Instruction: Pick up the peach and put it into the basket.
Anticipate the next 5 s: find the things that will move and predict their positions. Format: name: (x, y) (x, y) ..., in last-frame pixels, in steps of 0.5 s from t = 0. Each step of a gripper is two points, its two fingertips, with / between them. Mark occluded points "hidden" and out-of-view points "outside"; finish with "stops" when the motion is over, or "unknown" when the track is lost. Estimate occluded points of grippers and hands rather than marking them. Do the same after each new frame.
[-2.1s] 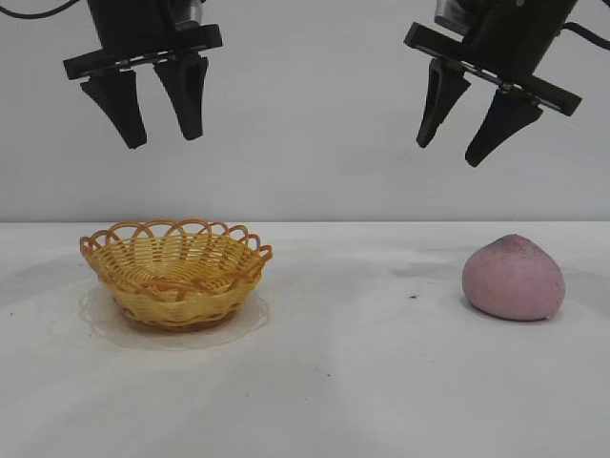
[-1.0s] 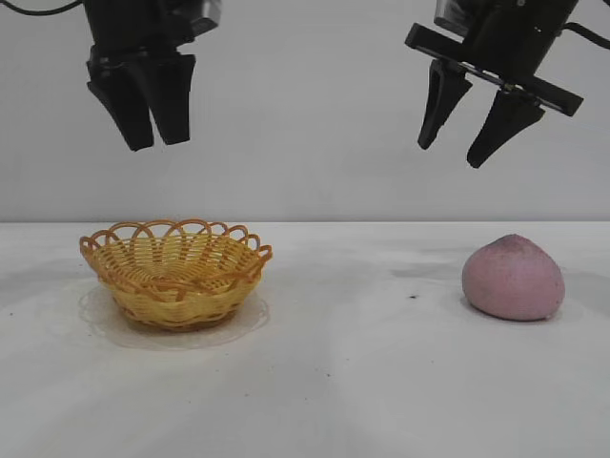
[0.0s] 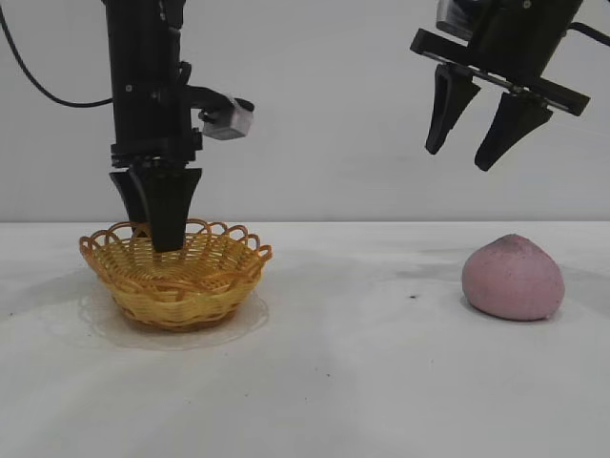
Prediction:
yellow wicker basket: (176, 273) (197, 270) (267, 227) (309, 245) (311, 268) stops
robot's left gripper: (154, 253)/(168, 258) (157, 258)/(160, 259) (186, 204)/(186, 204) (218, 247)/(218, 247) (218, 279)/(221, 278) (188, 288)/(246, 261) (124, 200)/(173, 196) outside/(32, 194) outside outside outside

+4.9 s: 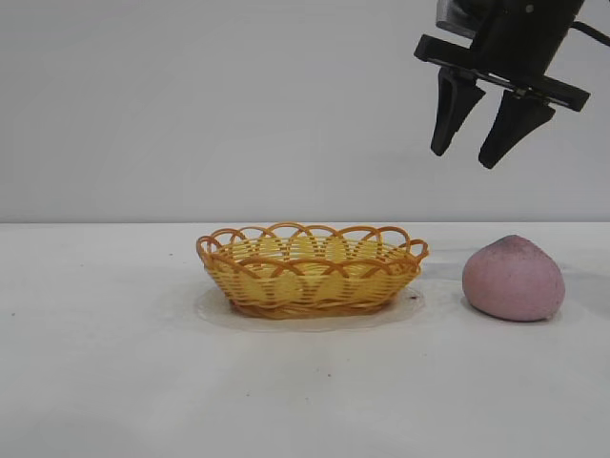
pink peach: (513, 280) (513, 280) (513, 280) (513, 280) (513, 280) (513, 280) (513, 280) (513, 280) (513, 280) (513, 279) (481, 179)
robot's right gripper: (439, 164)/(469, 173) (439, 165)/(469, 174) (439, 166)/(470, 176) (441, 168)/(472, 177) (445, 171)/(476, 179) (450, 174)/(481, 183) (483, 141)/(517, 151) (484, 156)/(515, 160) (498, 205)/(530, 208) (508, 275)/(514, 276) (495, 166)/(495, 166)

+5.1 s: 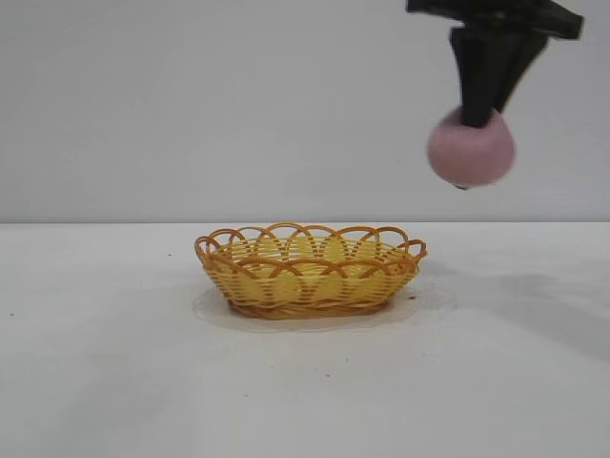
pink peach: (471, 146) (369, 172) (327, 233) (313, 259) stops
robot's right gripper: (469, 135)/(469, 135) (333, 145)/(333, 145) (313, 233)/(318, 233) (292, 234)/(339, 238) (368, 179)/(413, 184) (515, 177)/(563, 181) (608, 168)/outside outside outside stops

